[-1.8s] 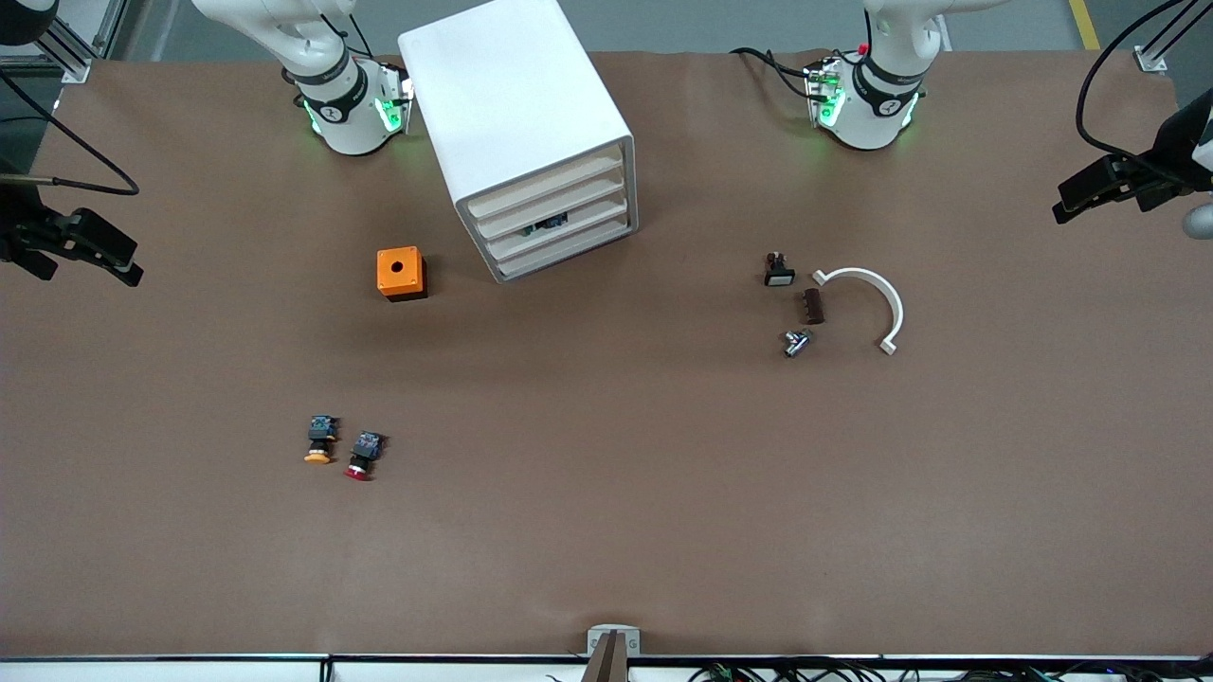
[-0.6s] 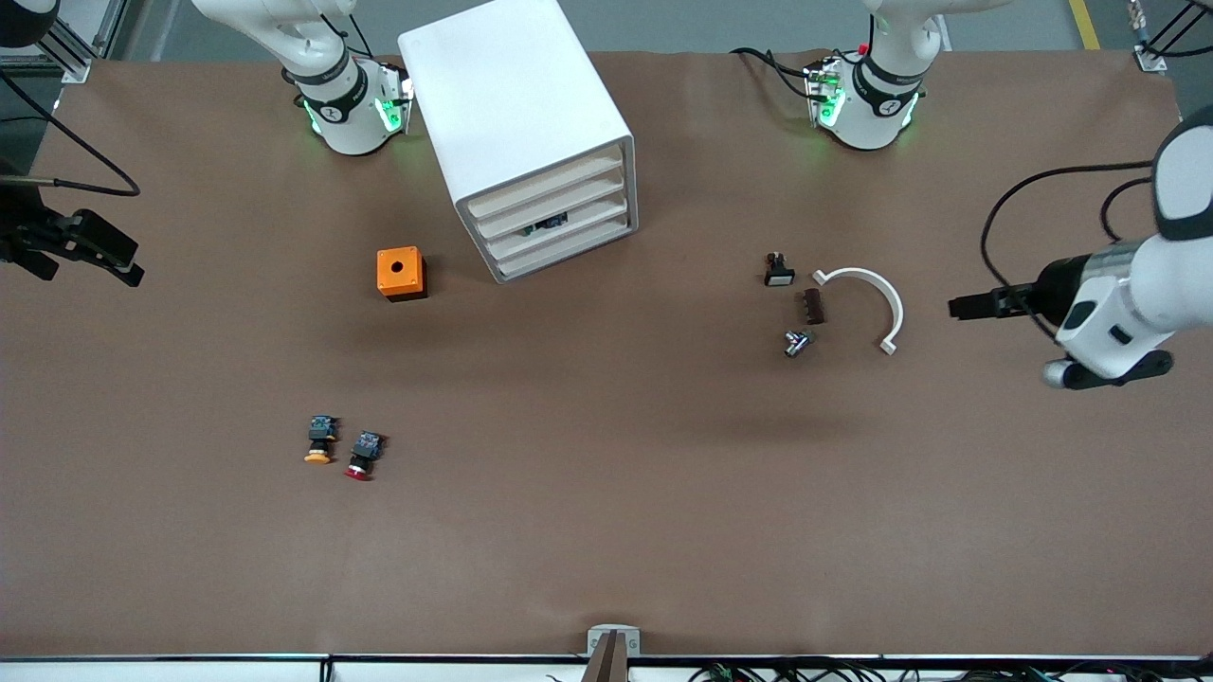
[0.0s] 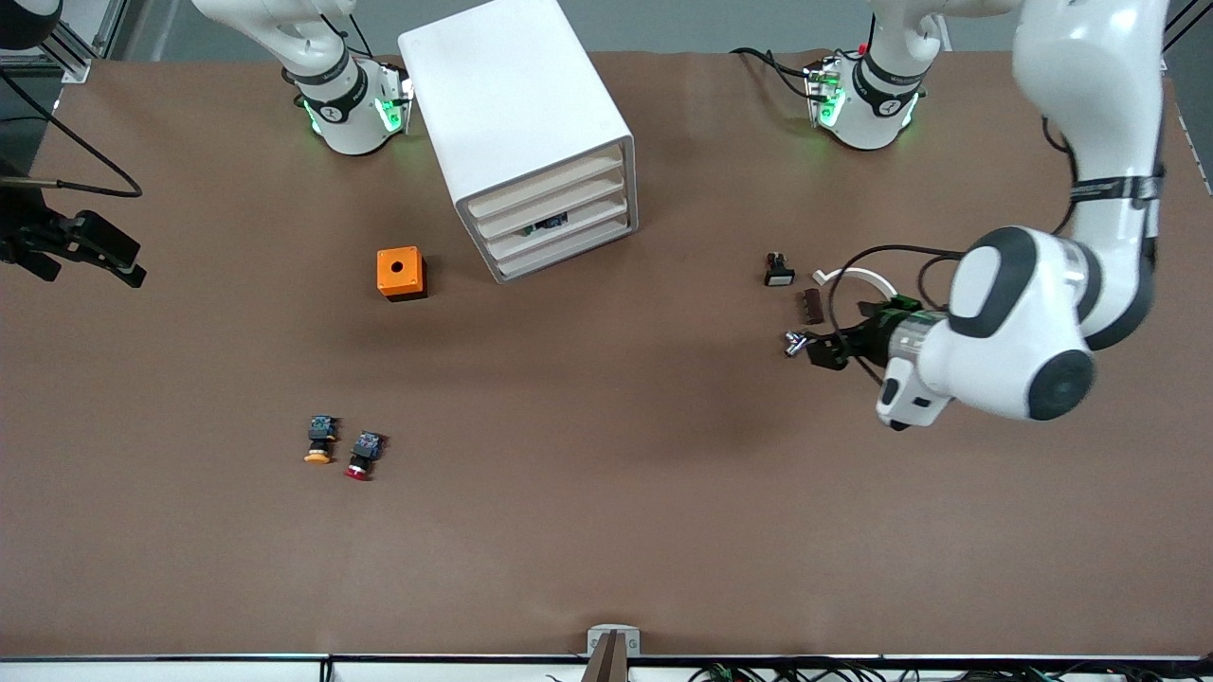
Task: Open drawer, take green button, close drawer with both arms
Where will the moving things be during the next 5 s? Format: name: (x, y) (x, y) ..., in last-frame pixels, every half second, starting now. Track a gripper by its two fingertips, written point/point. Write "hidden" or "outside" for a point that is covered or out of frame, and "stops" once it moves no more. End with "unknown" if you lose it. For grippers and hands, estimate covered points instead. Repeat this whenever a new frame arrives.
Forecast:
green push button: (546, 224) (546, 224) (546, 224) (546, 224) (546, 224) (555, 241) (566, 261) (576, 280) stops
white drawer: (536, 188) (536, 188) (536, 188) (536, 188) (536, 188) (545, 205) (555, 225) (565, 244) stops
robot's left gripper: (806, 338)/(855, 309) (719, 345)/(752, 299) (638, 341)/(648, 290) (596, 304)/(589, 261) (592, 244)/(583, 216) (584, 223)/(579, 211) (591, 239)/(590, 235) (612, 281)/(611, 276) (638, 322)/(635, 293) (740, 386)/(731, 340) (853, 396)/(851, 335)
robot's right gripper: (61, 276)/(140, 282) (111, 329)/(184, 333) (198, 369)/(260, 377) (260, 390)/(317, 399) (298, 390)/(350, 406) (353, 374)/(398, 403) (405, 358)/(446, 392) (455, 339)/(491, 379) (522, 299)/(558, 338) (551, 270)/(586, 306) (561, 262)/(593, 295)

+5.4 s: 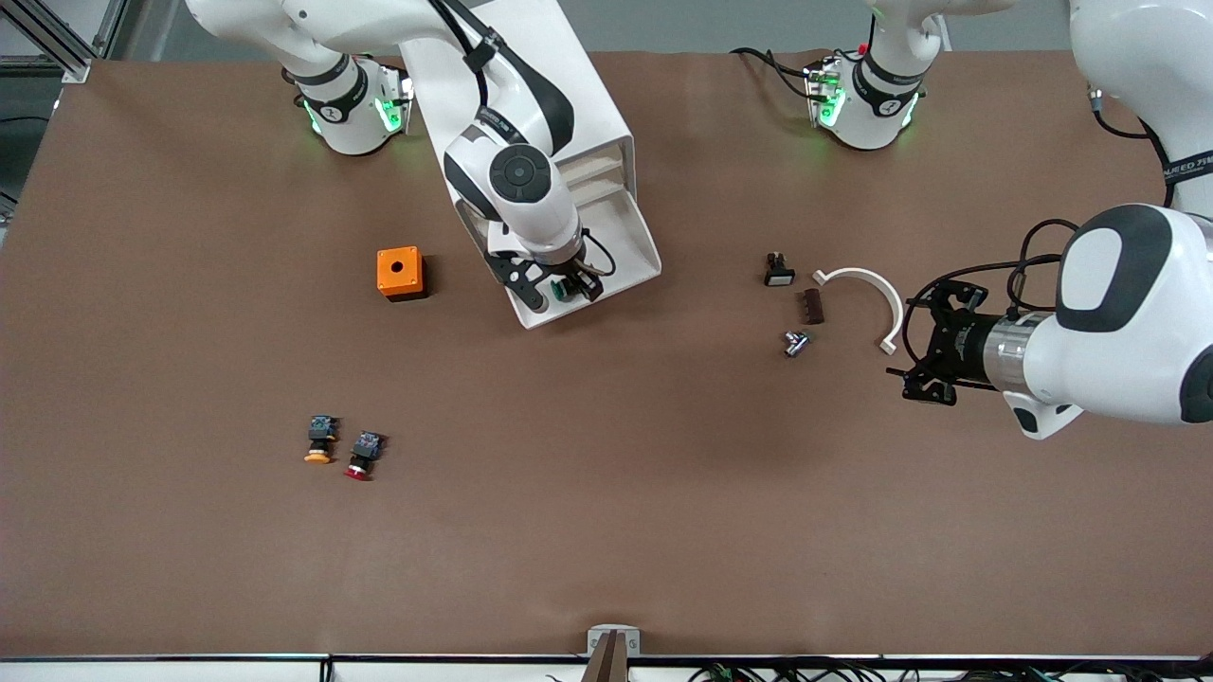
green push button: (576, 280) (576, 281) (574, 286) (552, 296) (471, 360) (386, 403) (362, 426) (378, 445) (393, 451) (402, 454) (411, 455)
white drawer: (565, 244) (565, 244) (565, 244) (565, 244) (565, 244) (565, 244) (565, 244) (565, 244) (564, 244) (556, 227) (542, 199)
robot's left gripper: (891, 369)/(909, 306) (878, 354)/(927, 315) (832, 357)/(887, 331) (807, 362)/(861, 338) (785, 365)/(840, 343) (719, 374)/(774, 359) (656, 376)/(707, 359) (615, 353)/(662, 333) (591, 326)/(637, 309) (573, 300)/(619, 283) (552, 268)/(597, 253)
robot's right gripper: (563, 266)/(588, 292) (565, 267)/(589, 290) (568, 274)/(585, 289) (550, 280)/(570, 294) (461, 347)/(485, 358) (373, 391)/(398, 397) (347, 414)/(372, 417) (372, 434)/(396, 435) (383, 442)/(406, 442) (393, 444)/(416, 444) (383, 453)/(424, 452)

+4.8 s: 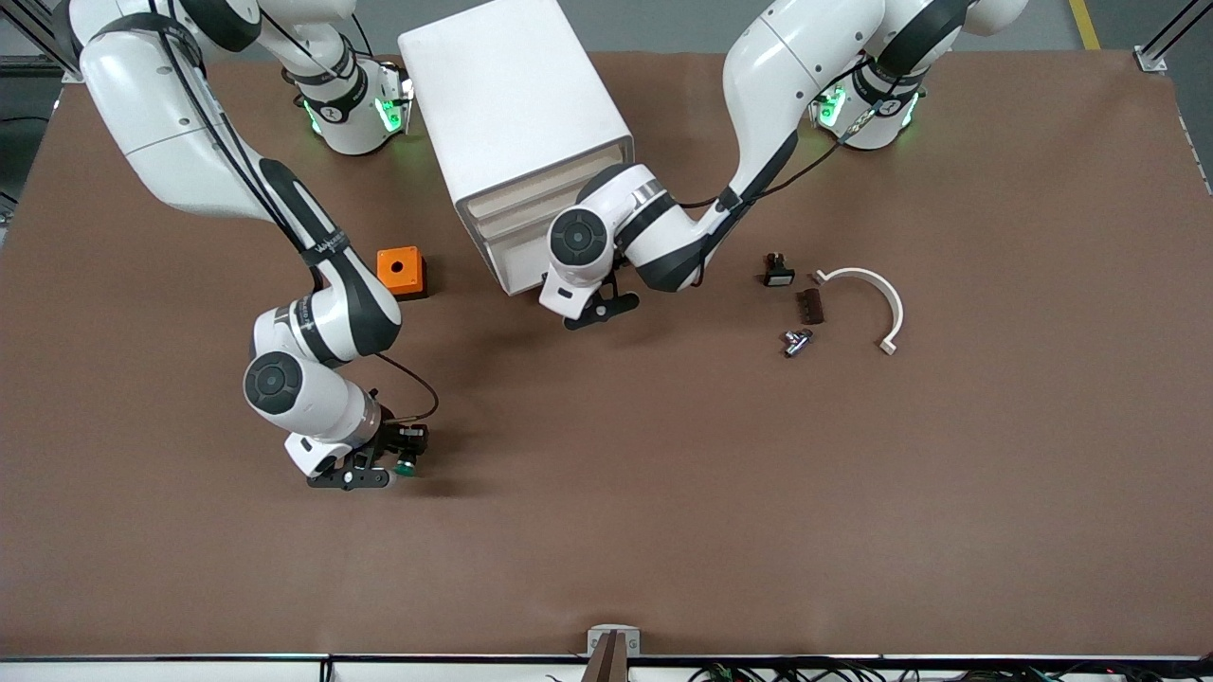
white drawer: (548, 210) (537, 188) stops
robot's left gripper: (561, 282)/(606, 266) (547, 256)/(592, 241) (543, 247)/(587, 232) (581, 318)/(626, 295) (733, 377)/(781, 338) (899, 363)/(951, 322) (998, 332)/(1060, 298) (1037, 284)/(1112, 260) (1063, 225)/(1139, 210) (1057, 226)/(1133, 212) (1049, 238)/(1124, 225)
robot's right gripper: (396, 447)/(420, 447) (366, 465)/(417, 465) (312, 470)/(369, 472) (229, 421)/(297, 427) (181, 355)/(256, 364) (103, 290)/(180, 307) (83, 263)/(159, 278) (64, 265)/(141, 276) stops

